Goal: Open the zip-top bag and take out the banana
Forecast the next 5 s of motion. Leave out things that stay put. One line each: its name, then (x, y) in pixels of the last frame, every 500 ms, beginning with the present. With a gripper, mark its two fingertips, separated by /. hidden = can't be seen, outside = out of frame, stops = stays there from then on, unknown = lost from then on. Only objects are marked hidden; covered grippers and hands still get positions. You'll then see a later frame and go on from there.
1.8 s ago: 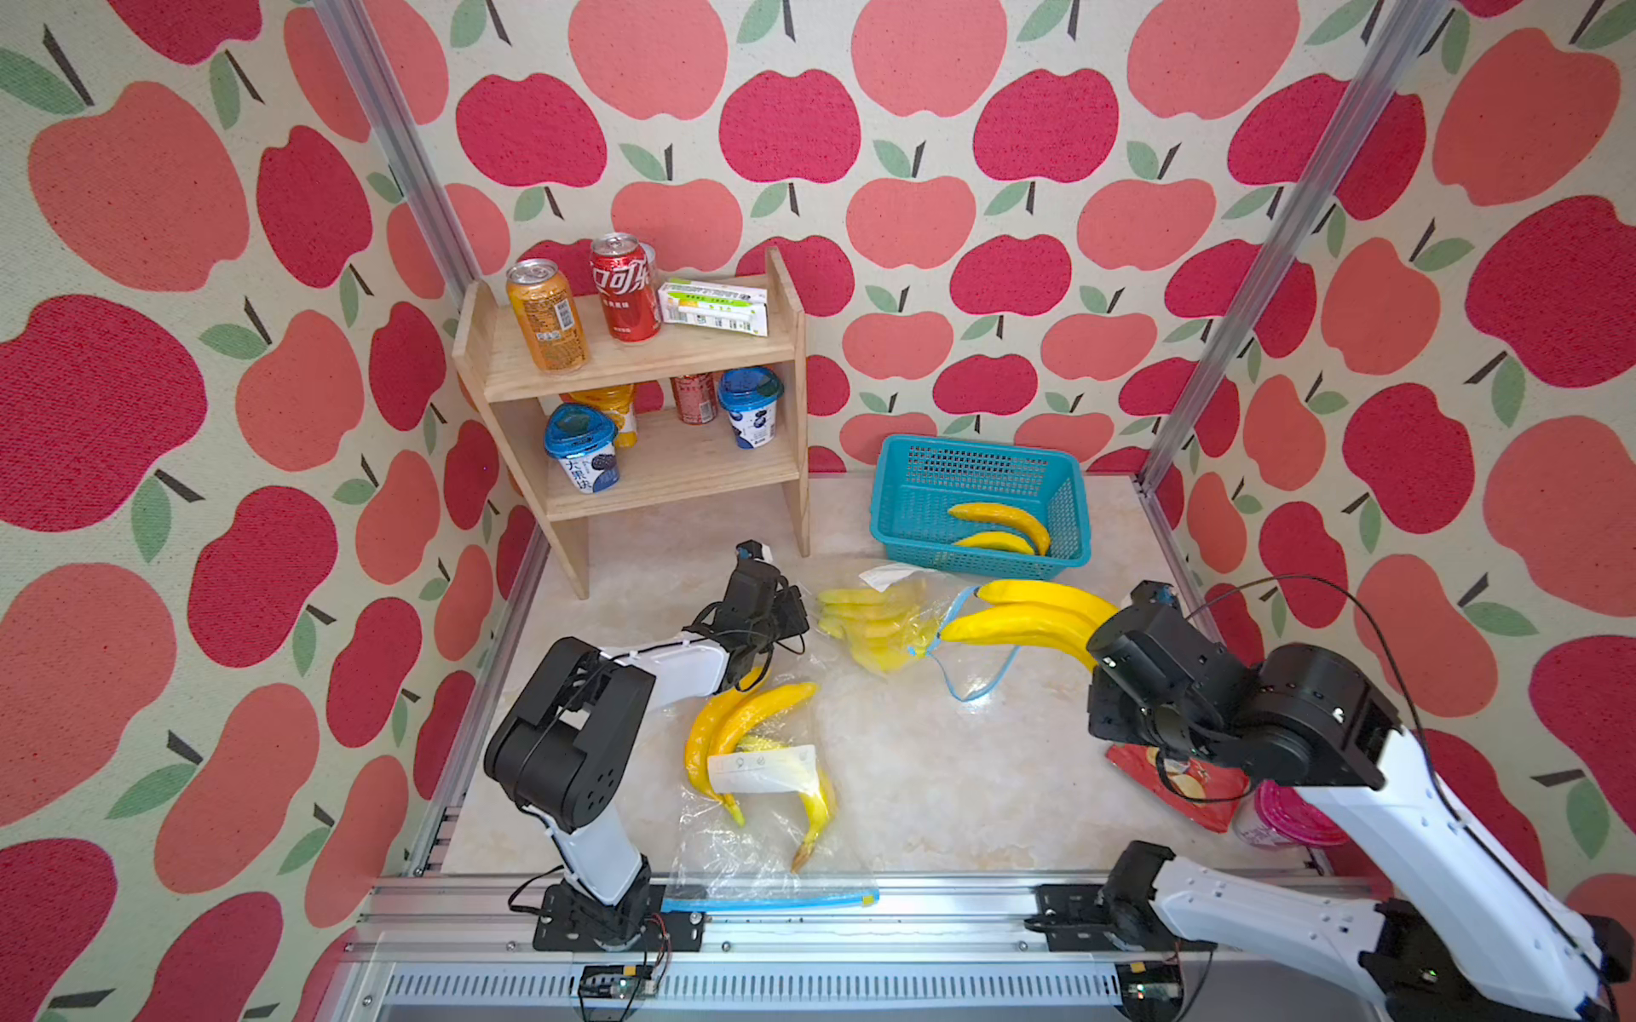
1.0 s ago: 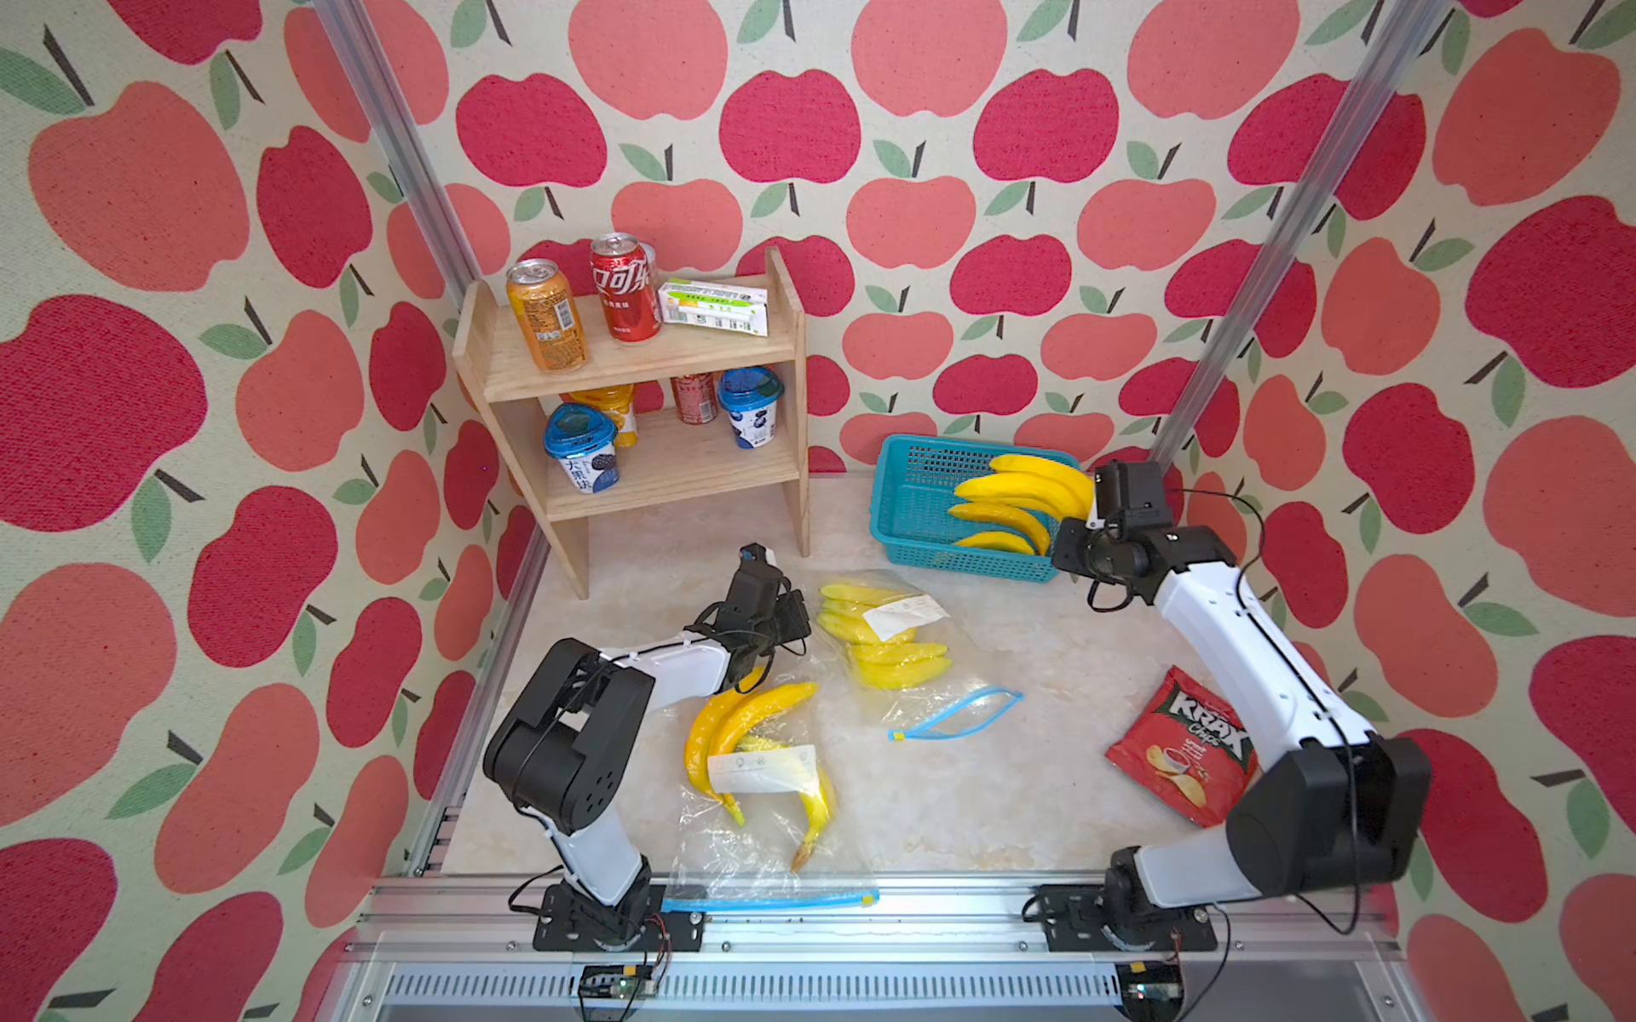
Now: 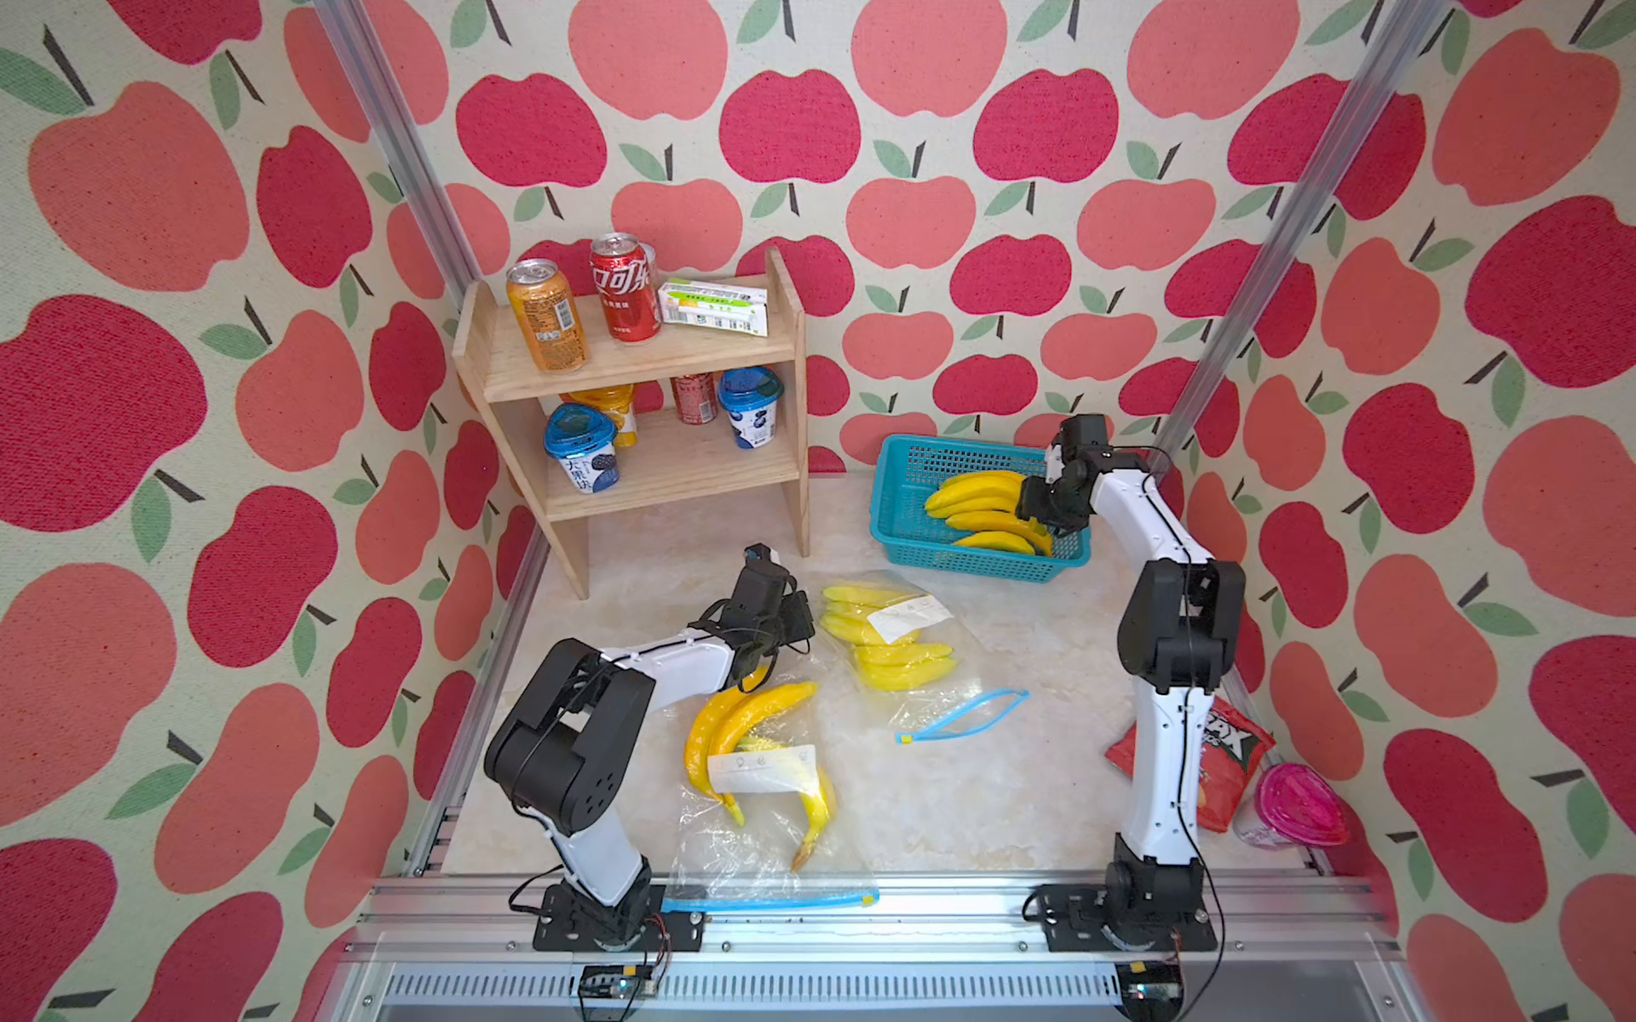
clear zip-top bag with blue seal: (913, 659) (913, 659) (913, 659) (911, 659) (906, 657) (894, 650) (886, 649) stops
robot's right gripper: (1017, 509)/(1048, 517) (1032, 550)/(1074, 556) (1005, 712)/(1031, 716) (964, 722)/(997, 723) (920, 682)/(963, 679) (888, 675)/(925, 660) (894, 686)/(929, 675) (863, 693)/(896, 673) (843, 669)/(877, 650) (882, 681)/(912, 660) (845, 666)/(871, 641)

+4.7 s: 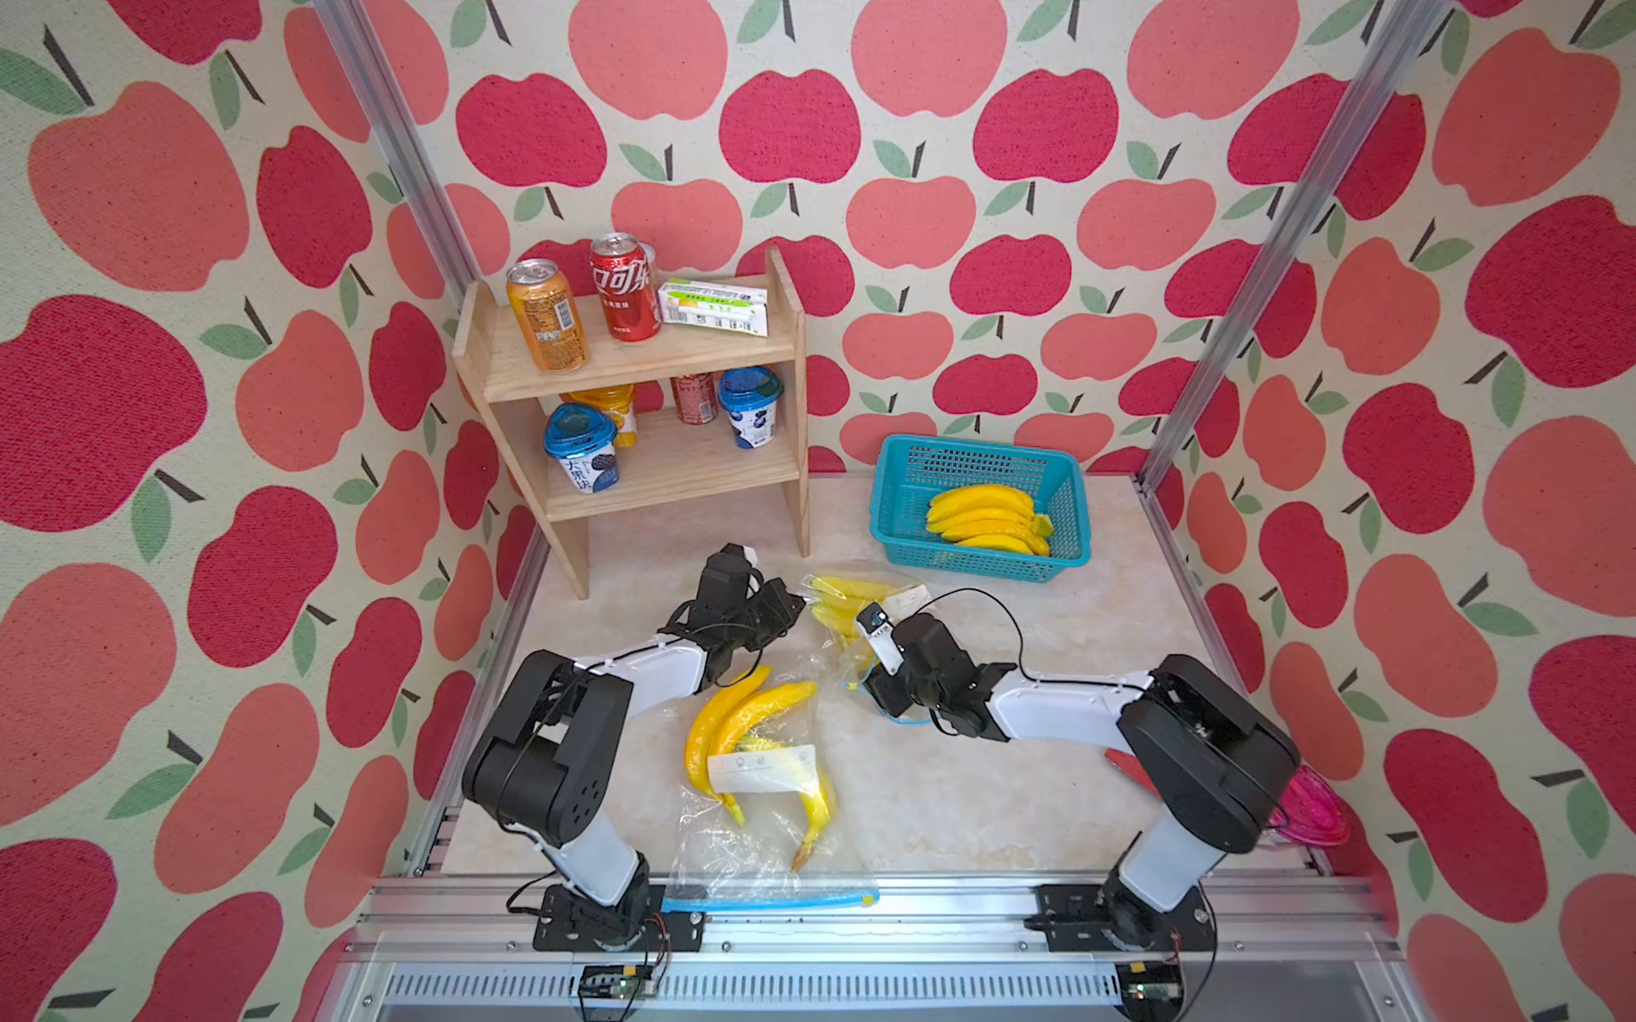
small yellow banana bunch: (897, 657) (898, 662) (900, 668) (895, 672) (895, 686) (900, 716) (905, 724) (917, 738) (925, 749) (933, 764) (969, 775)
robot's right gripper: (860, 677)/(890, 652) (841, 658)/(863, 637) (839, 664)/(849, 652) (845, 691)/(860, 672) (854, 701)/(866, 686) (854, 728)/(872, 707) (860, 734)/(875, 711) (872, 743)/(890, 723) (883, 757)/(900, 738) (886, 754)/(900, 740) (920, 764)/(936, 753)

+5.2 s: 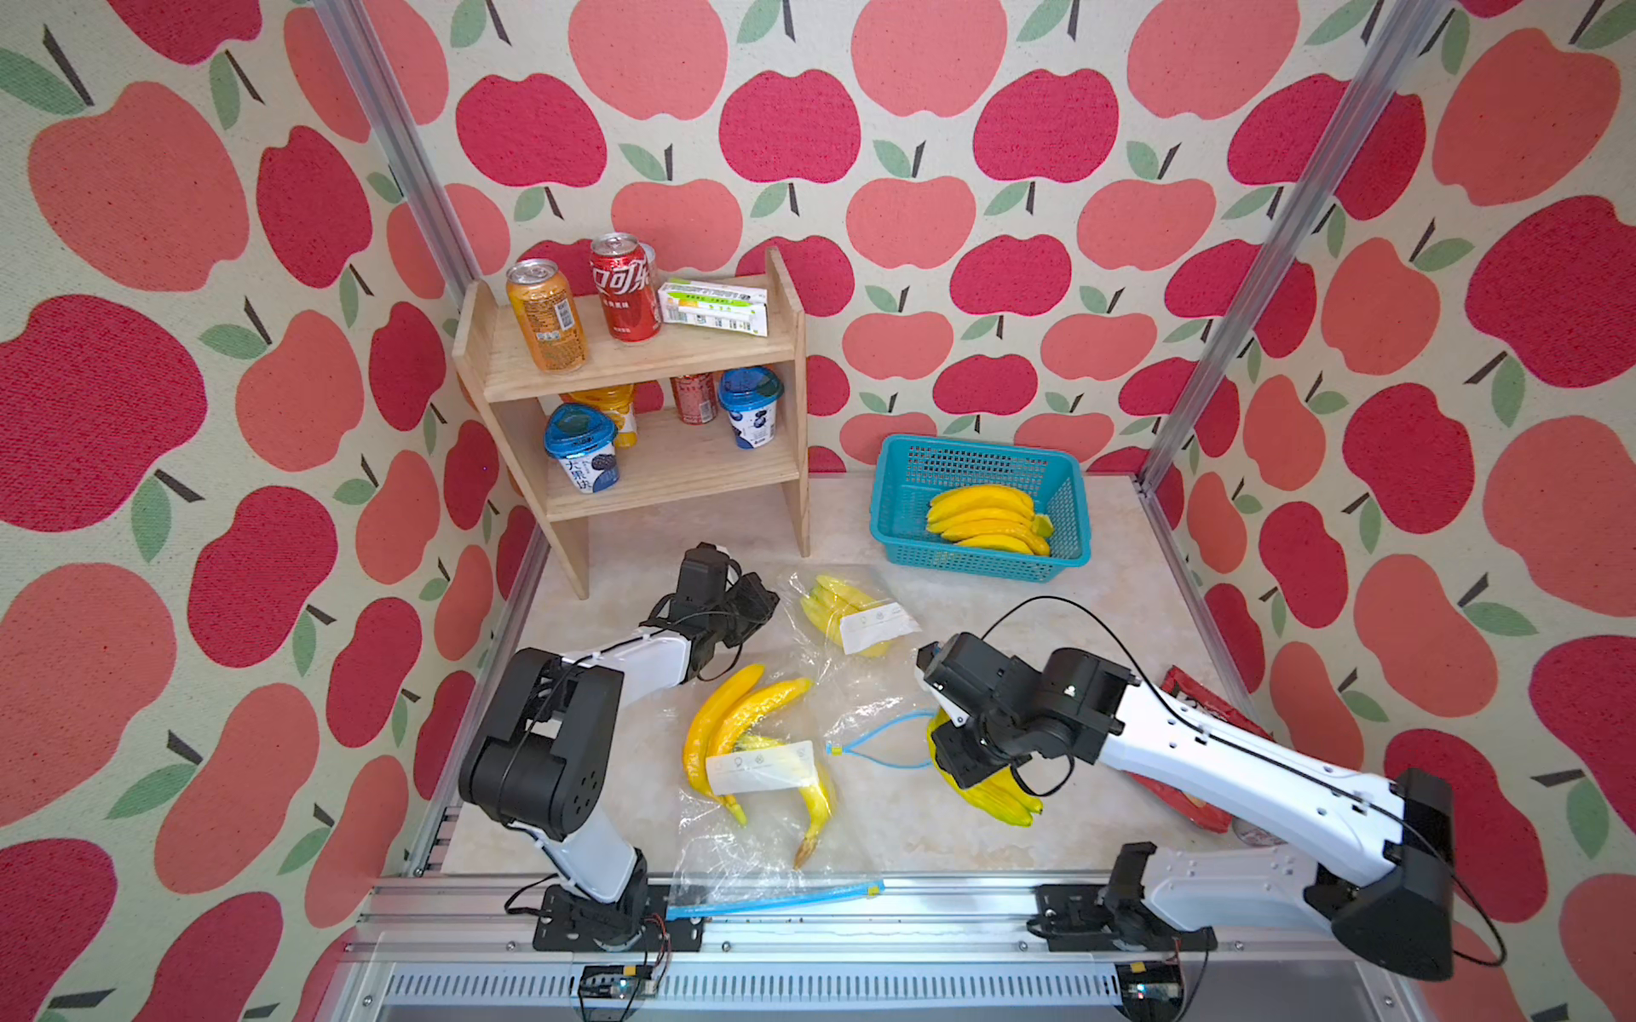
small yellow banana bunch: (989, 779) (1028, 673) (1034, 551) (1016, 505) stops
clear zip-top bag with blue seal: (872, 667) (874, 667) (877, 668) (880, 669) (882, 669) (882, 669) (882, 669) (882, 669) (885, 655) (887, 641) (882, 621)
robot's right gripper: (939, 762)/(957, 752) (994, 669)/(1015, 663) (1014, 508)/(1033, 507) (989, 450)/(1003, 456) (973, 479)/(1001, 493) (960, 469)/(1004, 475) (945, 710)/(986, 705) (938, 771)/(978, 770) (915, 734)/(967, 743) (889, 672)/(941, 681) (890, 621)/(940, 634)

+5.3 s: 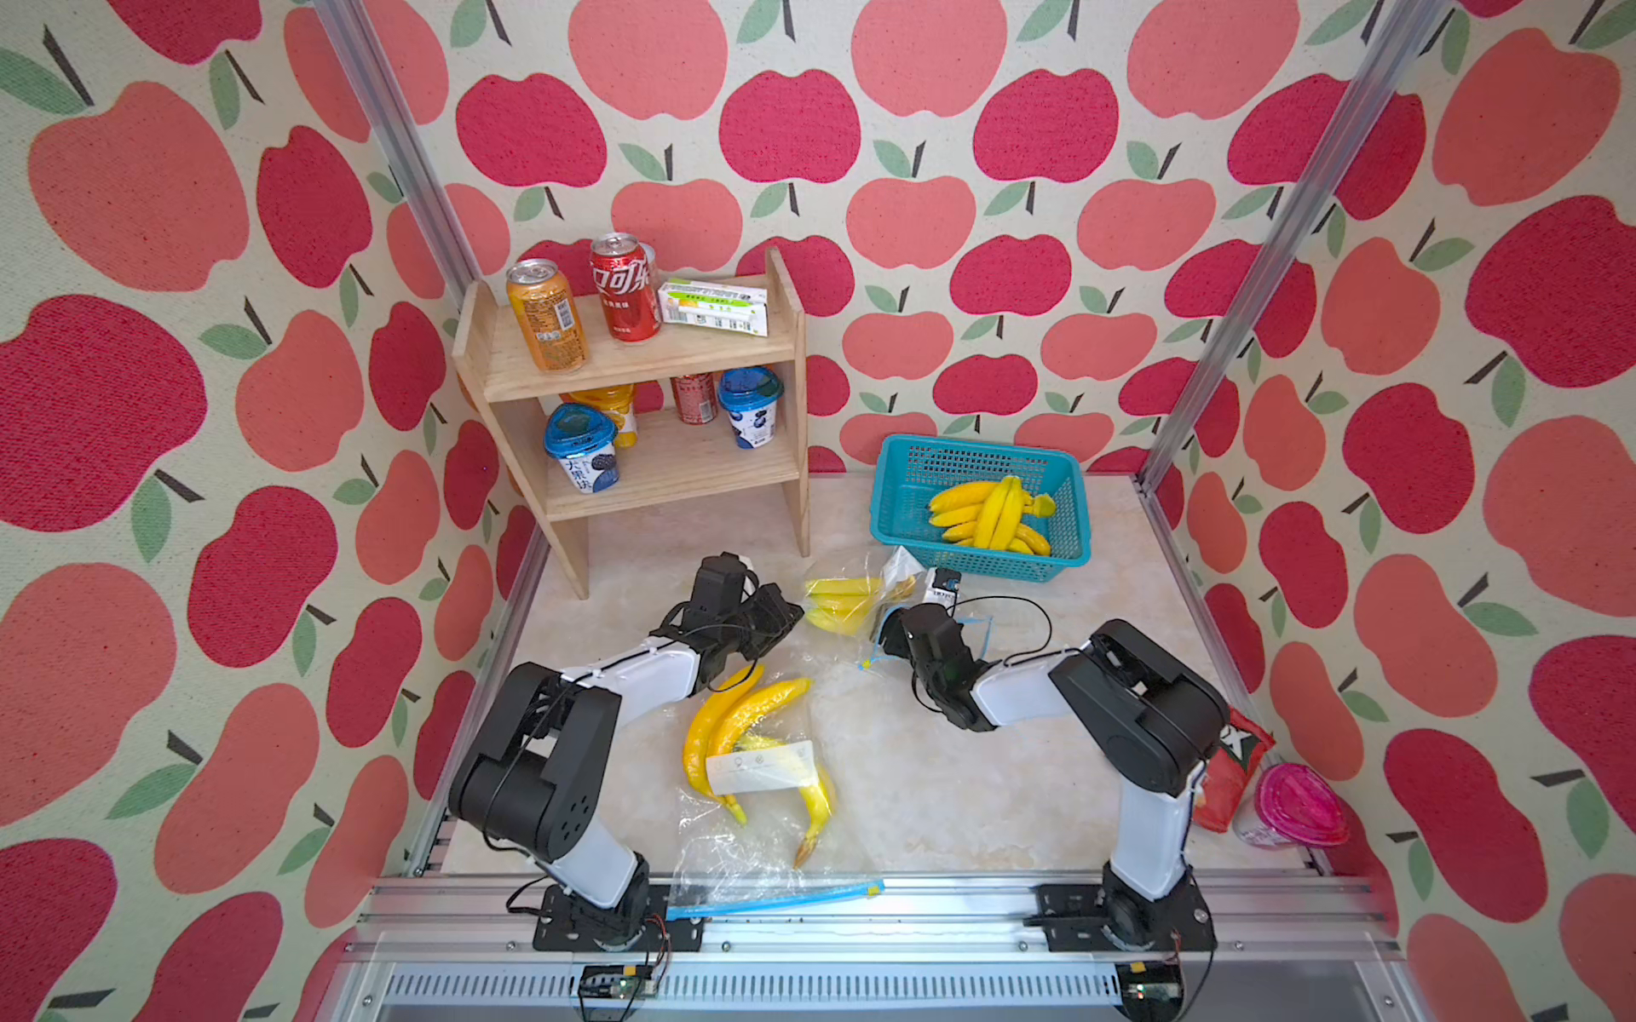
greenish-yellow banana bunch: (851, 603) (837, 596) (829, 589) (825, 598) (832, 632) (858, 649) (874, 647) (870, 644) (873, 643) (874, 635) (869, 628)
clear zip-top bag with blue seal: (879, 608) (855, 595) (834, 588) (828, 594) (831, 617) (847, 634) (863, 642) (862, 646) (858, 645) (854, 635) (851, 625)
robot's left gripper: (801, 613)/(802, 612) (793, 615)/(794, 614) (785, 613)/(787, 612) (779, 614)/(780, 613) (769, 616)/(770, 615) (771, 607)/(772, 606) (752, 601)/(753, 600) (753, 602)/(754, 601) (758, 608)/(760, 607) stops
robot's right gripper: (880, 604)/(927, 616) (875, 581)/(898, 586) (856, 555)/(882, 563) (856, 563)/(864, 566) (887, 614)/(896, 614) (920, 626)/(931, 626) (976, 634)/(991, 633) (961, 700)/(990, 700) (906, 688)/(953, 689) (899, 639)/(946, 645) (871, 603)/(907, 604)

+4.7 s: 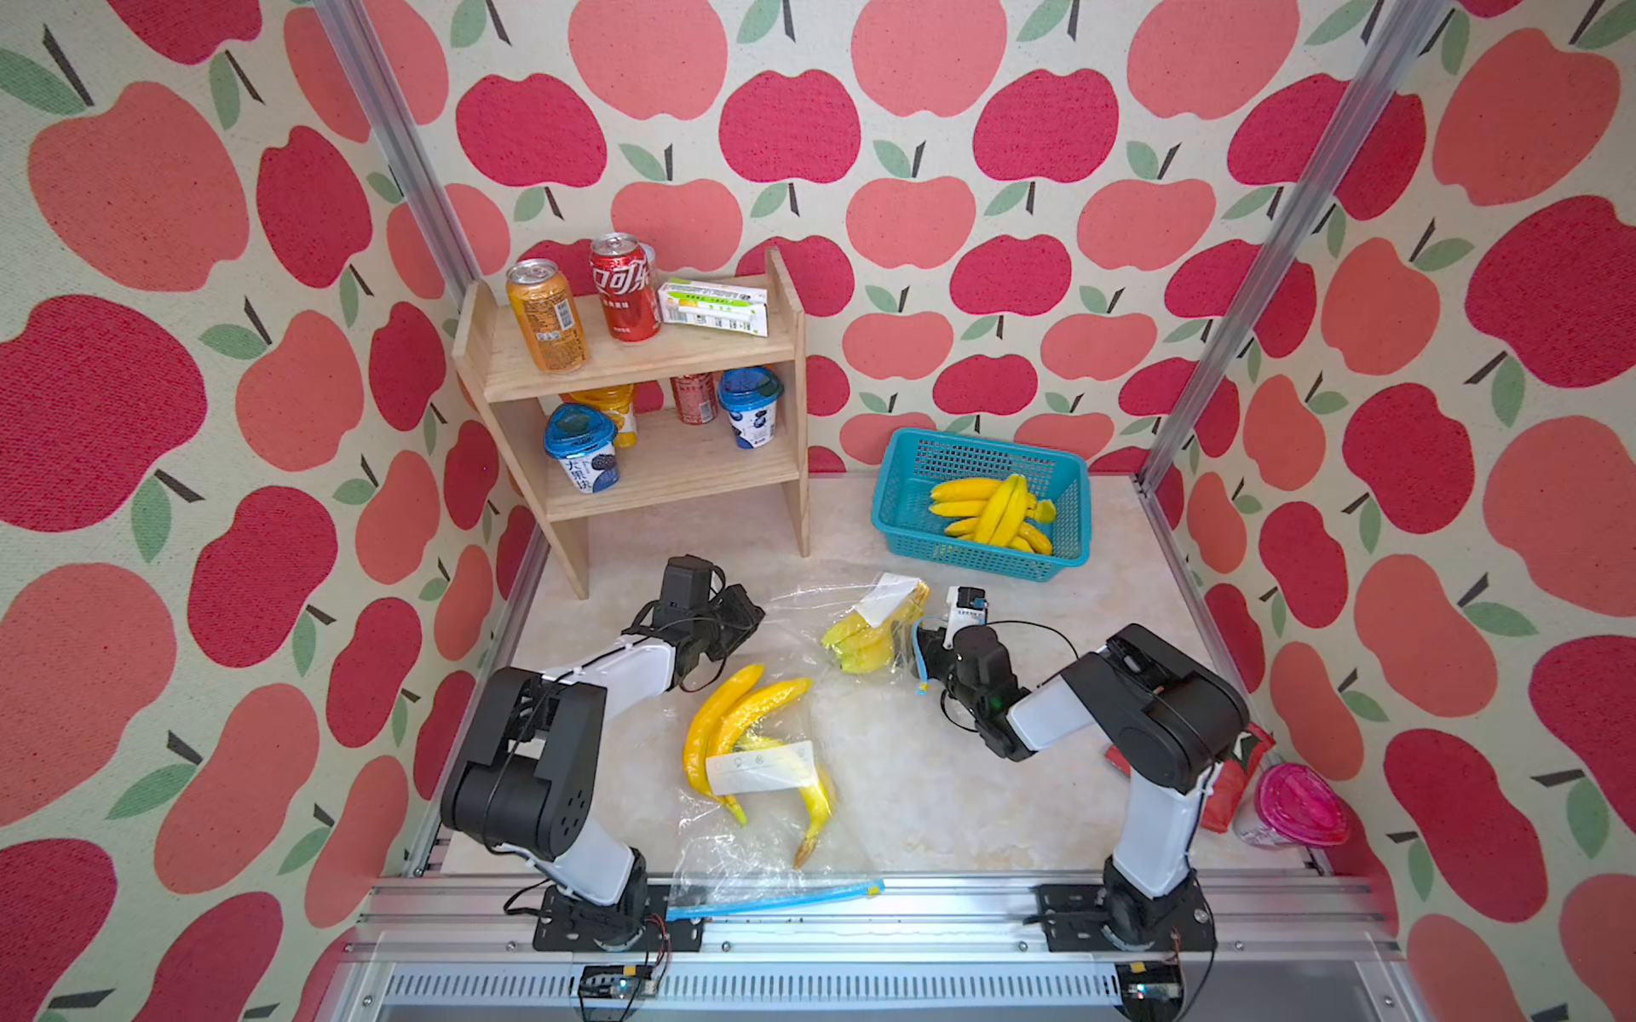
greenish-yellow banana bunch: (874, 631) (865, 626) (859, 629) (928, 634) (993, 628) (1037, 588) (1032, 539) (1000, 497) (989, 500) (992, 516) (999, 521)
clear zip-top bag with blue seal: (854, 629) (849, 622) (841, 621) (853, 625) (864, 626) (885, 632) (945, 670) (983, 686) (994, 683) (1012, 685) (1012, 685)
robot's left gripper: (762, 613)/(763, 612) (760, 618)/(761, 616) (753, 617)/(754, 616) (746, 617)/(747, 616) (743, 622)/(745, 621) (755, 625)/(756, 624) (833, 634)/(835, 633) (857, 618)/(858, 618) (861, 622)/(862, 622) (848, 631)/(885, 616) (785, 577)/(845, 564)
robot's right gripper: (893, 625)/(936, 631) (879, 595)/(903, 596) (890, 604)/(904, 604) (964, 624)/(983, 624) (1025, 607)/(1046, 609) (1089, 564)/(1113, 568) (1065, 535)/(1083, 542) (1036, 472)/(1051, 479) (1026, 480)/(1041, 487) (1010, 474)/(1053, 496) (967, 472)/(1020, 481)

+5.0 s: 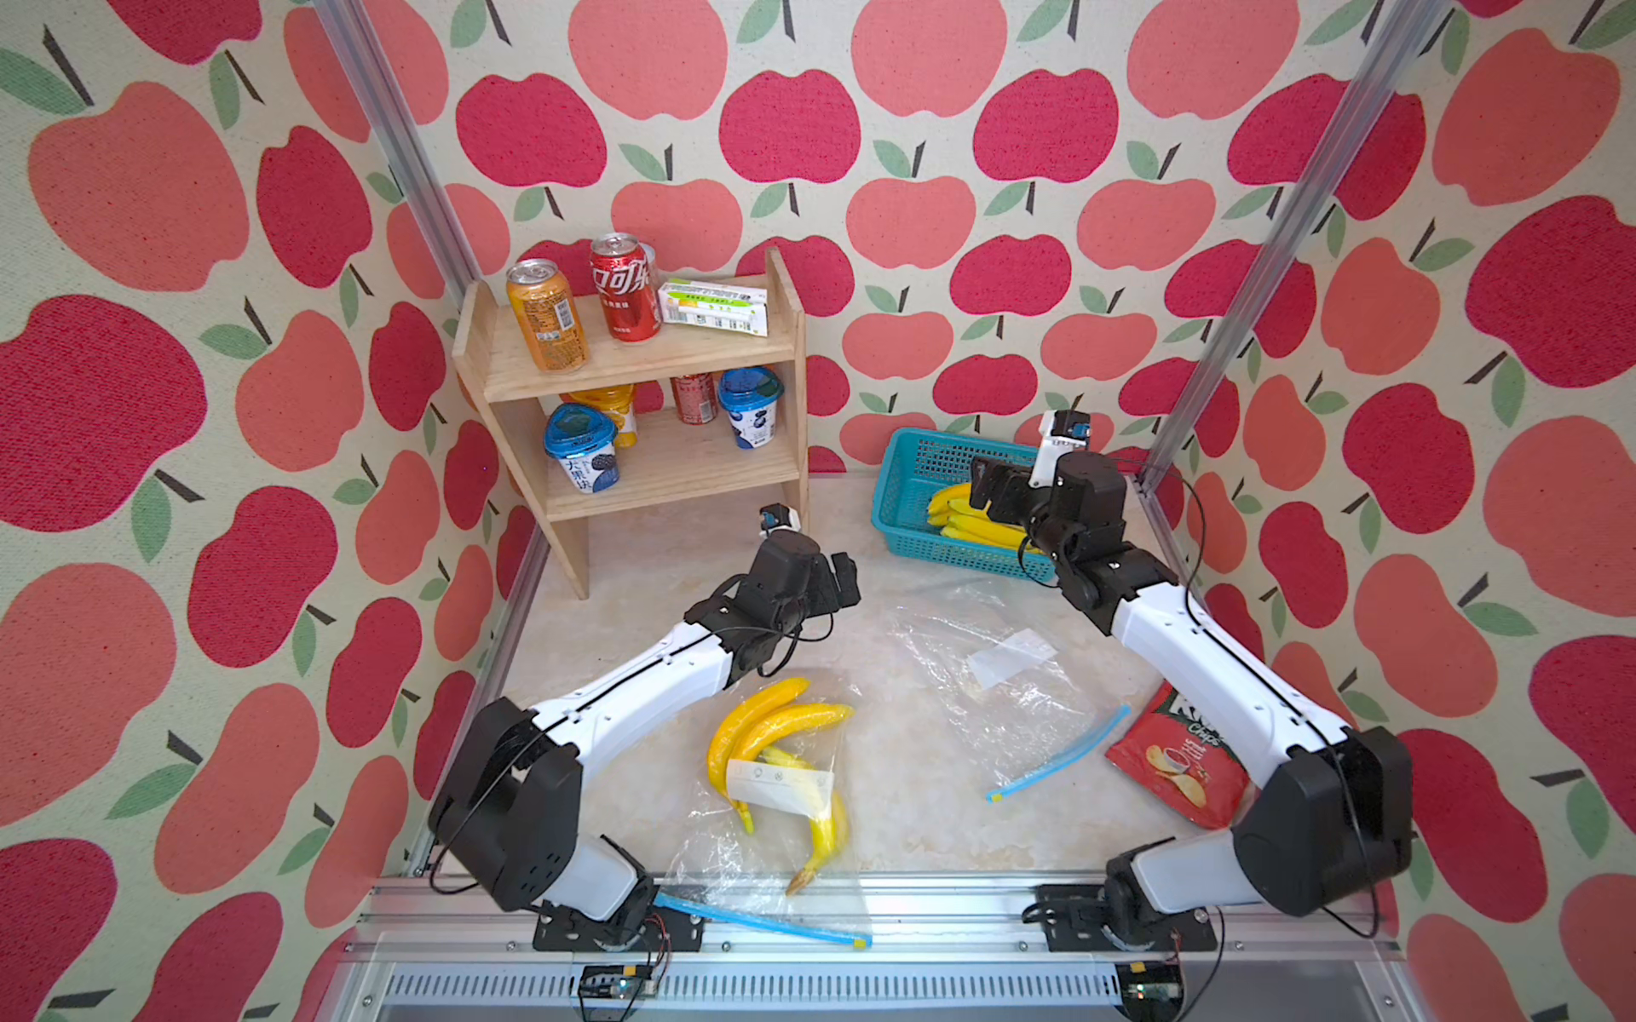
clear zip-top bag with blue seal: (772, 812) (772, 812) (772, 812) (811, 777) (811, 736) (805, 726) (805, 726) (805, 726) (805, 726) (800, 723) (792, 715)
orange-yellow banana pair: (759, 736) (759, 736) (759, 736) (776, 713) (778, 685) (781, 677) (782, 677) (782, 677) (782, 677) (780, 674) (775, 666)
single yellow banana: (813, 815) (813, 815) (813, 815) (843, 774) (839, 746) (833, 741) (833, 741) (833, 741) (833, 741) (829, 737) (824, 726)
robot's left gripper: (796, 580)/(854, 566) (668, 639)/(725, 620) (711, 719)/(759, 702) (731, 708)/(772, 692) (737, 652)/(777, 637) (722, 640)/(783, 637) (708, 688)/(769, 684) (710, 689)/(771, 684) (712, 689)/(773, 686) (712, 689)/(773, 687) (704, 683)/(763, 672)
robot's right gripper: (974, 460)/(1027, 470) (884, 668)/(925, 669) (830, 744)/(867, 751) (821, 685)/(855, 697) (829, 628)/(863, 639) (882, 668)/(916, 671) (894, 764)/(925, 771) (889, 755)/(916, 758) (882, 777)/(908, 781) (871, 775)/(884, 776) (856, 745)/(856, 745)

